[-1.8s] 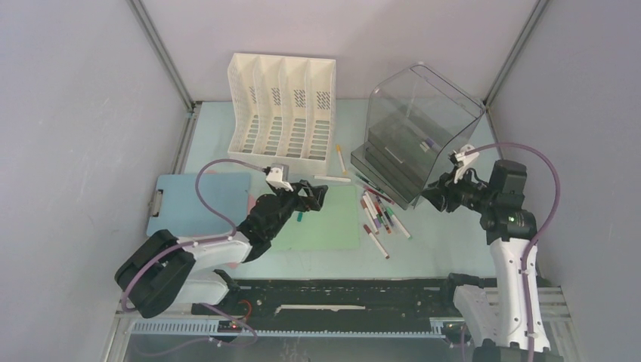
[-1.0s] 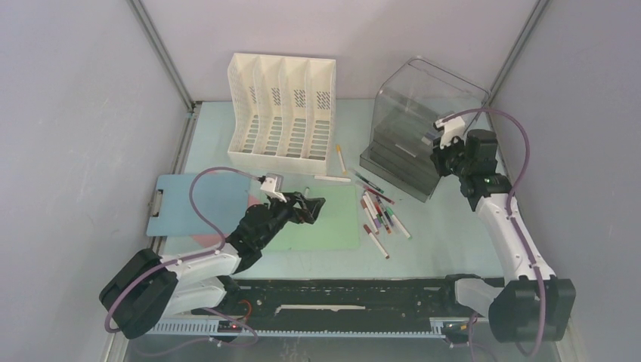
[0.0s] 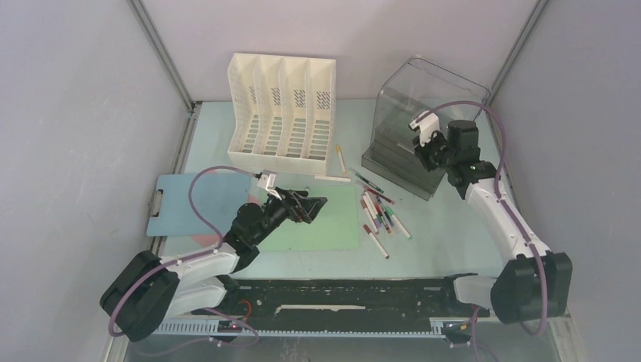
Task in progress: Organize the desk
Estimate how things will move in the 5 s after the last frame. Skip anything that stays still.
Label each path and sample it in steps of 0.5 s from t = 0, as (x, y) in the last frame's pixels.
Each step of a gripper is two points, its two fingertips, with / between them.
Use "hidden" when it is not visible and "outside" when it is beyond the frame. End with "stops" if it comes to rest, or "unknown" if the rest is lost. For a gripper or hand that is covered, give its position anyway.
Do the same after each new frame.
robot's left gripper: (308, 191)/(325, 197) (306, 193)/(323, 199) (301, 193)/(318, 198) (285, 195)/(305, 198) (284, 198)/(304, 200) (284, 199)/(304, 201) stops
robot's right gripper: (416, 152)/(418, 151) (421, 135)/(422, 134) (381, 160)/(387, 151) (360, 180)/(367, 169) (357, 177)/(363, 171) (361, 182)/(365, 178) (357, 185)/(362, 179) (359, 180)/(362, 176) stops

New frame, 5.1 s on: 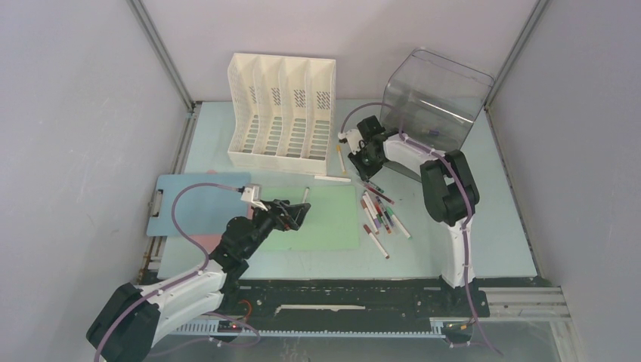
green pen: (369, 182) (368, 179) (368, 177) (377, 168) (390, 157) (400, 157) (403, 160) (402, 161) hidden hidden hidden
robot's left gripper: (289, 200)/(308, 203) (290, 200)/(308, 203) (294, 202)/(312, 205) (300, 200)/(317, 203) (311, 202)/(328, 205) (322, 204)/(338, 208) (328, 199)/(347, 206) (310, 183)/(334, 194) (287, 177)/(314, 187) stops
robot's right gripper: (363, 179)/(366, 177) (363, 180)/(364, 178) (362, 177)/(362, 177) (365, 166)/(365, 166) (387, 147)/(387, 147) (407, 149)/(409, 145) (393, 158)/(403, 145) (374, 176)/(380, 166) (372, 186)/(377, 177) (372, 188)/(377, 182) (375, 190)/(378, 185)

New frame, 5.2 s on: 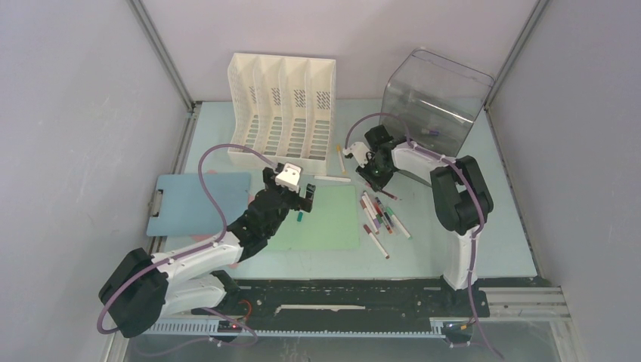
red pen: (379, 189) (377, 185) (377, 173) (382, 160) (393, 157) (402, 155) stops
robot's right gripper: (375, 190)/(378, 186) (376, 186)/(376, 186) (374, 173)/(374, 173) (381, 157)/(381, 157) (392, 153)/(392, 153) (404, 144)/(404, 144) (405, 146)/(410, 141) (398, 150)/(405, 143) (389, 156)/(395, 149) (381, 165)/(386, 158) (377, 184)/(380, 177)

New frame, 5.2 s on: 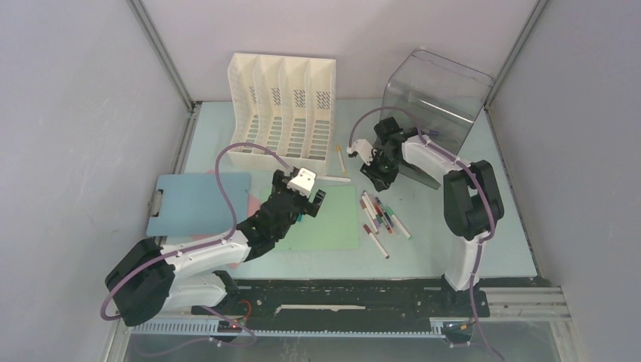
robot's right gripper: (378, 190)/(381, 183) (379, 197)/(383, 191) (379, 200)/(382, 193) (377, 200)/(381, 194) (377, 202)/(380, 196) (375, 200)/(379, 195) (374, 199)/(374, 199) (370, 192)/(370, 192) (376, 194)/(381, 187) (379, 199)/(383, 192) (377, 202)/(381, 196)

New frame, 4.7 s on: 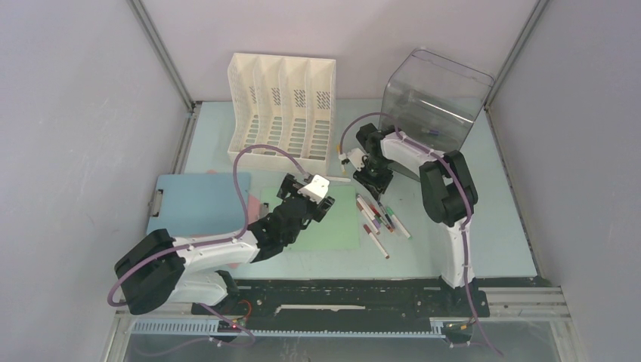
blue pen: (384, 210) (384, 210) (386, 210) (388, 210) (383, 200) (387, 180) (397, 166) (411, 157) (421, 151) (419, 158) (416, 162)
white marker with green cap: (399, 223) (399, 223) (402, 220) (412, 214) stops
robot's right gripper: (377, 199)/(382, 193) (378, 203)/(382, 197) (380, 200)/(381, 199) (376, 201)/(376, 201) (371, 182)/(371, 182) (380, 161)/(380, 161) (392, 147)/(393, 146) (408, 135)/(408, 135) (416, 130)/(417, 130) (414, 134)/(418, 132) (394, 150)/(408, 137)

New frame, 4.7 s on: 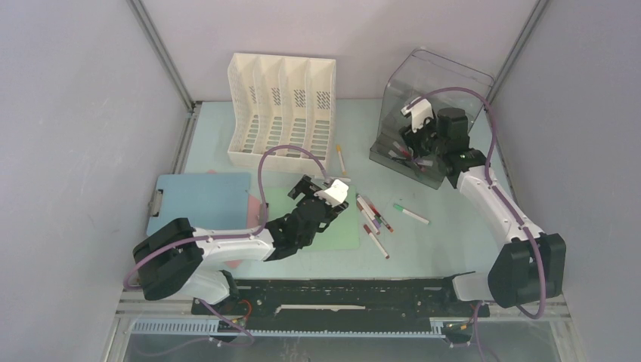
robot's left gripper: (306, 180)/(330, 196) (306, 179)/(331, 194) (321, 182)/(347, 197) (332, 195)/(355, 202) (340, 201)/(360, 204) (323, 197)/(338, 194) (318, 196)/(332, 195) stops
robot's right gripper: (405, 142)/(420, 131) (387, 154)/(400, 141) (383, 174)/(393, 160) (390, 174)/(401, 161) (380, 187)/(389, 174) (371, 203)/(379, 192) (376, 213)/(381, 204) (378, 213)/(381, 208) (378, 216)/(382, 210) (380, 216)/(384, 210) (385, 209)/(385, 209)

